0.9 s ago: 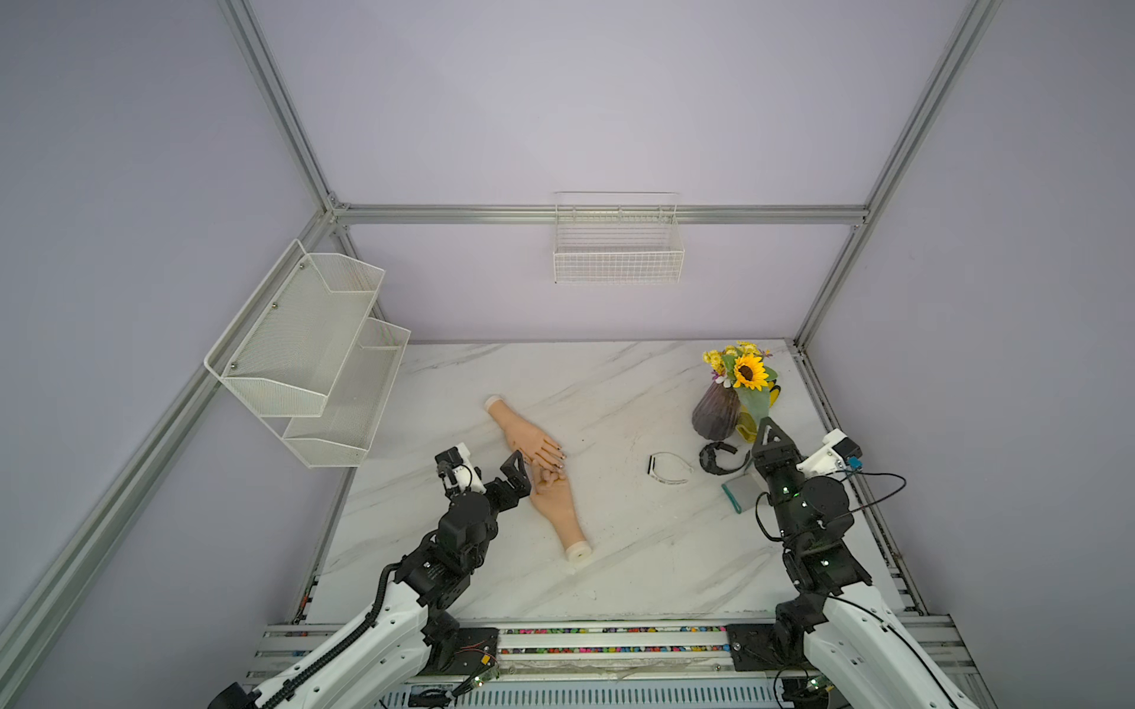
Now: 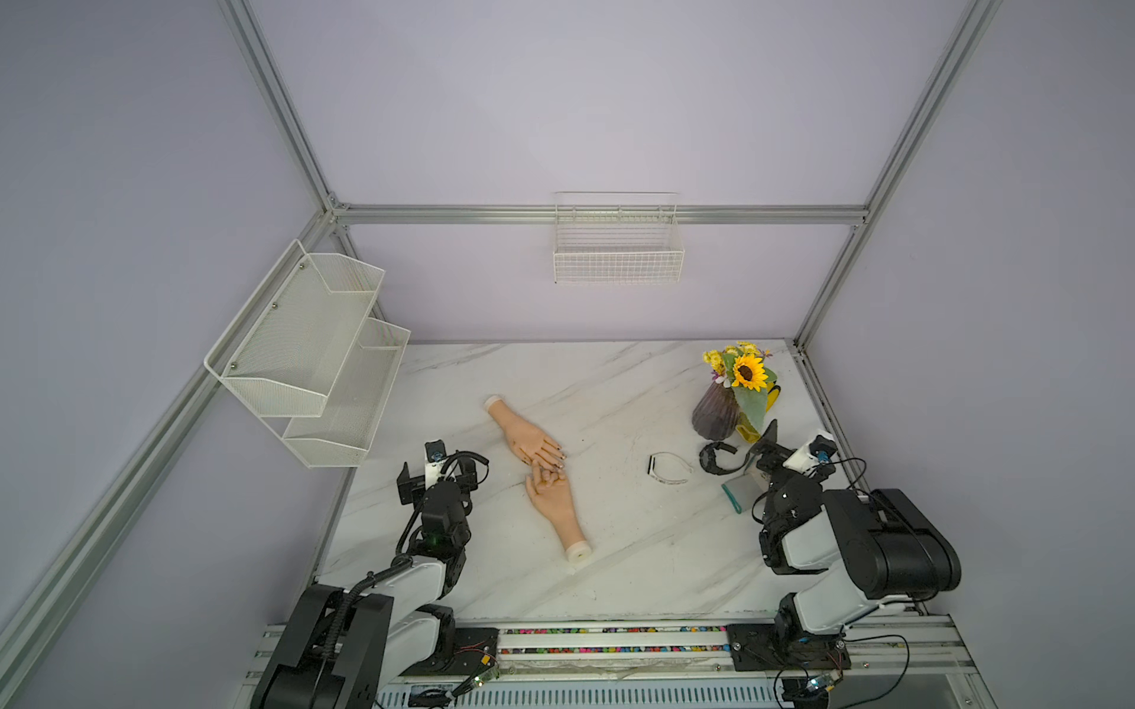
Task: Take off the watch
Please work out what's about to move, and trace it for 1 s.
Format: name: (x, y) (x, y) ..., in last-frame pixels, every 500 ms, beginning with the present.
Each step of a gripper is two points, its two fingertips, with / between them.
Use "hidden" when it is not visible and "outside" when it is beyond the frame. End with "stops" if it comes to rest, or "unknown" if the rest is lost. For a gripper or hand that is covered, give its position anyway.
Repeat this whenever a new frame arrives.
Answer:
robot's left gripper: (409, 462)/(457, 452) (419, 447)/(463, 440) (430, 438)/(472, 434)
robot's right gripper: (774, 422)/(817, 441) (764, 397)/(807, 410) (766, 392)/(810, 406)

